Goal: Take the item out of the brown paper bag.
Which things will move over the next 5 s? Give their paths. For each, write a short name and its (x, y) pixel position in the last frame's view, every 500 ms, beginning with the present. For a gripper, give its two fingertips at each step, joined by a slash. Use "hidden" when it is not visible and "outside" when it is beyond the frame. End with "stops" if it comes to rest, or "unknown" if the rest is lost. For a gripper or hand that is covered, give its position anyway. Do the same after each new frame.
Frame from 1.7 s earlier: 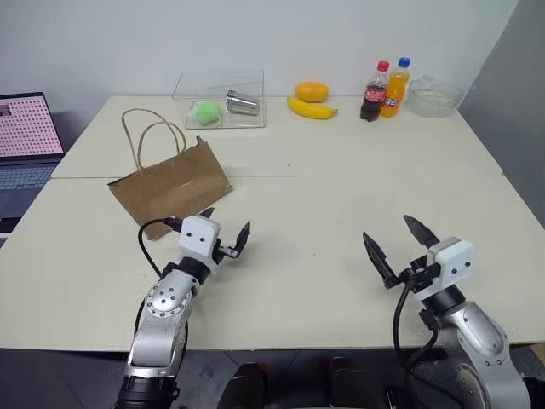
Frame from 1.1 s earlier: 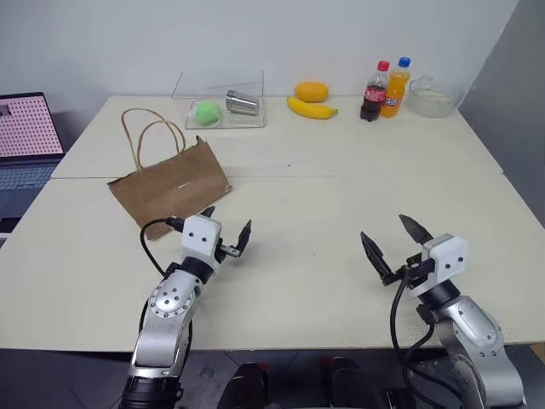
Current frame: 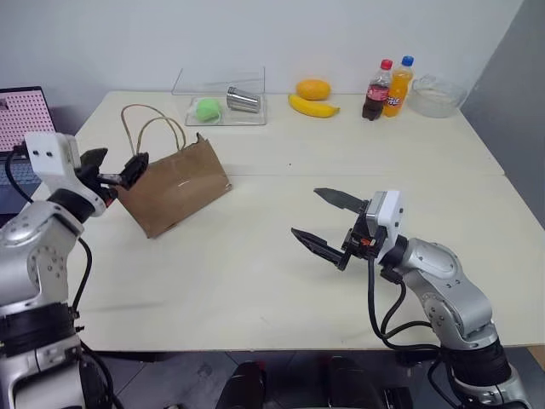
brown paper bag: (170, 185) (168, 183) (165, 182) (168, 175) (197, 163) (253, 159) (278, 169) (276, 170) (272, 168) stops
left gripper: (107, 148)/(147, 153) (120, 131)/(146, 136) (134, 114)/(145, 118) (146, 98)/(152, 102) (189, 83)/(194, 87) (256, 78)/(260, 83) (285, 94)/(289, 98) (286, 95)/(290, 100) (279, 94)/(283, 98) (276, 93)/(280, 97) (269, 92)/(282, 106)
right gripper: (313, 190)/(291, 228) (311, 191)/(290, 232) (308, 191)/(288, 235) (310, 196)/(291, 241) (324, 205)/(302, 248) (343, 213)/(316, 252) (356, 213)/(323, 248) (355, 208)/(320, 241) (345, 203)/(310, 236) (338, 205)/(304, 239) (330, 209)/(300, 244)

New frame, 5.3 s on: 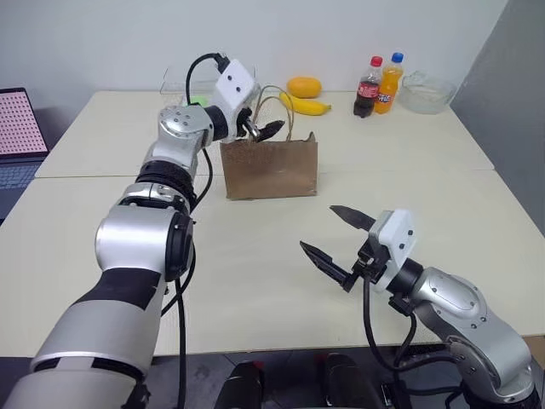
brown paper bag: (271, 167) (271, 167) (271, 167) (271, 167) (271, 167) (270, 168) (269, 175) (273, 203) (278, 215) stops
left gripper: (258, 92)/(284, 122) (240, 99)/(263, 126) (215, 143)/(245, 168) (219, 181)/(252, 203) (229, 183)/(262, 209) (245, 185)/(276, 213) (244, 198)/(274, 226) (236, 201)/(262, 232) (240, 202)/(257, 241) (265, 222)/(267, 265) (291, 222)/(293, 254)
right gripper: (330, 207)/(300, 241) (331, 199)/(301, 237) (342, 197)/(313, 233) (332, 156)/(311, 186) (309, 118)/(307, 129) (301, 135)/(302, 141) (297, 158)/(297, 164) (293, 186)/(293, 193) (311, 211)/(306, 233) (335, 254)/(322, 292) (331, 256)/(318, 295)

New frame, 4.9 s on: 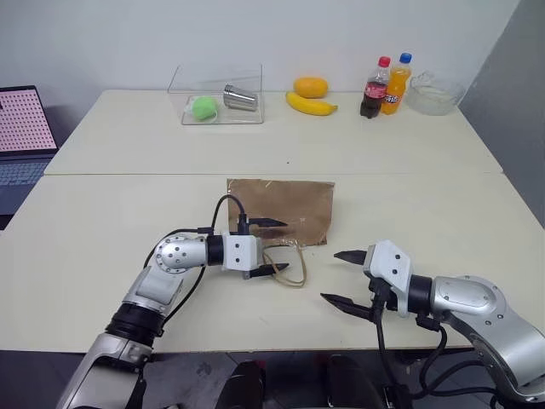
brown paper bag: (278, 215) (279, 209) (279, 202) (281, 195) (283, 189) (284, 185) (282, 187) (282, 192) (283, 193) (281, 195) (278, 196)
white jar with blue label: hidden hidden hidden hidden (279, 195) (278, 195) (276, 195) (275, 198) (274, 198) (271, 200) (268, 203)
left gripper: (288, 225)/(290, 264) (306, 212)/(306, 215) (304, 191)/(304, 194) (305, 163)/(305, 167) (300, 115)/(300, 119) (308, 90)/(308, 94) (318, 102)/(318, 107) (322, 111)/(322, 116) (320, 105)/(320, 110) (316, 101)/(316, 105) (311, 100)/(311, 104)
right gripper: (333, 255)/(320, 294) (321, 261)/(309, 300) (288, 252)/(280, 274) (285, 261)/(283, 268) (287, 261)/(287, 265) (289, 256)/(287, 261) (297, 229)/(286, 257) (302, 221)/(292, 263) (285, 199)/(277, 232) (275, 190)/(270, 221) (269, 190)/(266, 220)

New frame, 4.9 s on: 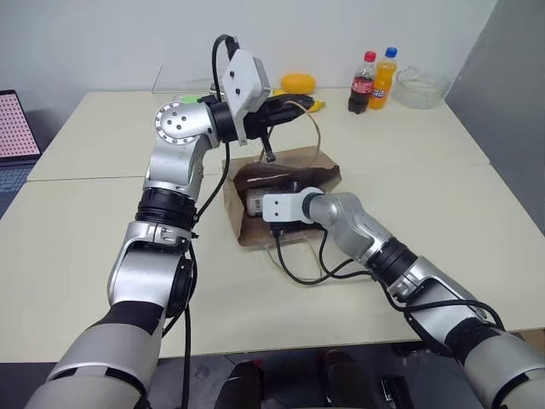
brown paper bag: (279, 196) (272, 197) (269, 191) (269, 189) (266, 189) (266, 190) (262, 185) (249, 177) (226, 178) (214, 180) (212, 178)
white jar with blue label: (270, 202) (261, 206) (251, 201) (320, 128) (381, 182) (394, 201) (398, 196) (400, 188) stops
left gripper: (313, 99)/(313, 103) (301, 102)/(301, 107) (296, 106)/(296, 110) (294, 110)/(294, 114) (296, 111)/(296, 115) (292, 109)/(292, 113) (274, 102)/(280, 116) (227, 109)/(251, 137) (201, 130)/(234, 159) (187, 141)/(223, 163) (170, 153)/(210, 165)
right gripper: (271, 189)/(267, 219) (262, 191)/(258, 224) (260, 180)/(256, 222) (338, 124)/(322, 165) (392, 175)/(382, 201) (418, 189)/(403, 221) (368, 181)/(343, 216) (326, 177)/(297, 212) (320, 181)/(291, 214) (317, 183)/(289, 217) (318, 184)/(291, 219)

